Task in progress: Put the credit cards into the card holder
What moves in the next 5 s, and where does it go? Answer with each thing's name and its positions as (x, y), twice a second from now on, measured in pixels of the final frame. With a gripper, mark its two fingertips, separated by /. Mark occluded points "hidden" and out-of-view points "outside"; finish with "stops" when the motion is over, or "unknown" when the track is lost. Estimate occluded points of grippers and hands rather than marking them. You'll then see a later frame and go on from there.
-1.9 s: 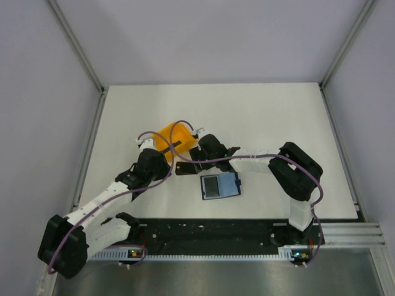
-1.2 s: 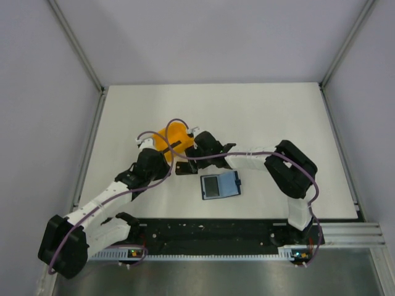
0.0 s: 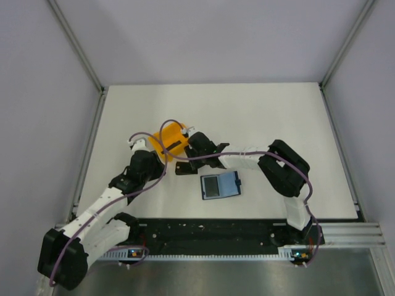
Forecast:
black credit card: (186, 168) (186, 168) (186, 168) (186, 168) (186, 168) (186, 174) (191, 187) (199, 191) stops
stack of black credit cards: (186, 168) (186, 168) (186, 168) (186, 168) (186, 168) (186, 174) (191, 187) (198, 191) stops
robot's left gripper: (156, 169)/(164, 166) (155, 169)/(164, 167) (156, 169)/(164, 167) (158, 171)/(166, 168) (159, 171)/(167, 169) (156, 171)/(164, 168) (155, 173)/(163, 170) (157, 175)/(165, 172) (159, 176)/(167, 174) stops
robot's right gripper: (190, 165)/(195, 163) (193, 164)/(196, 162) (201, 163)/(204, 162) (207, 168)/(211, 166) (194, 159)/(195, 158) (182, 166)/(183, 166) (181, 189)/(181, 188) (191, 183)/(192, 182) (197, 185)/(198, 184) (199, 208)/(200, 207) (198, 176)/(200, 175)

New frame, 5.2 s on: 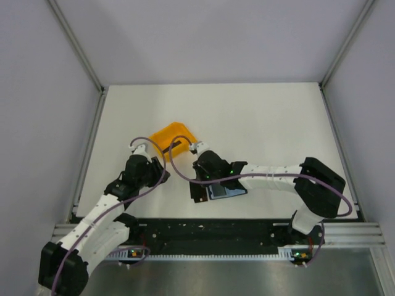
black credit card: (199, 191) (199, 191) (199, 191) (199, 191) (199, 191) (199, 191) (199, 191) (199, 191) (199, 192) (200, 196) (199, 200)
robot's right gripper: (197, 179)/(198, 178) (196, 181)/(196, 181) (196, 182)/(196, 182) (196, 183)/(196, 183) (199, 187)/(199, 187) (200, 194)/(200, 194) (196, 176)/(196, 176) (196, 180)/(196, 180) (197, 181)/(197, 181) (199, 185)/(199, 185) (198, 191)/(198, 191)

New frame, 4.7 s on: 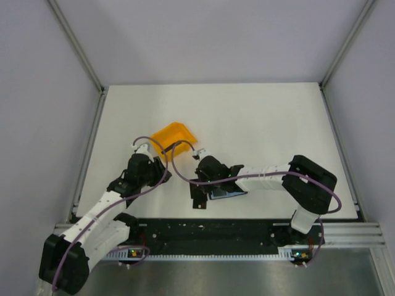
black credit card: (200, 198) (199, 202) (198, 205) (197, 208) (197, 208) (197, 208) (200, 209) (205, 212) (206, 212) (207, 212) (213, 198)
robot's left gripper: (163, 176)/(170, 174) (163, 176)/(170, 174) (172, 180)/(178, 179) (188, 202)/(188, 202) (190, 205)/(191, 205) (189, 199)/(189, 199) (193, 206)/(193, 206) (197, 209)/(197, 209) (198, 209)/(198, 209) (199, 211)/(199, 211) (186, 186)/(192, 187)
robot's right gripper: (199, 187)/(199, 187) (200, 195)/(200, 195) (206, 192)/(206, 192) (212, 202)/(215, 201) (212, 205)/(216, 204) (214, 206)/(218, 205) (212, 211)/(217, 209) (212, 217)/(220, 217) (205, 219)/(213, 220) (204, 219)/(205, 220) (212, 209)/(212, 209)

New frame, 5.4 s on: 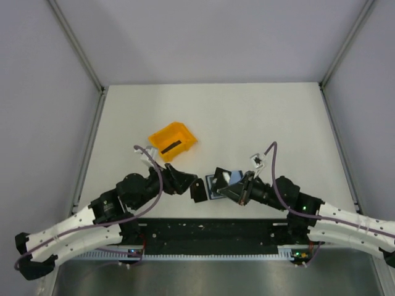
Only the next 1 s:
black credit card: (221, 180) (218, 162) (214, 161)
robot's left gripper: (185, 173)/(197, 175) (190, 151)/(195, 153) (202, 157)/(204, 158)
robot's right gripper: (219, 190)/(219, 190) (217, 173)/(217, 173) (214, 171)/(214, 171)

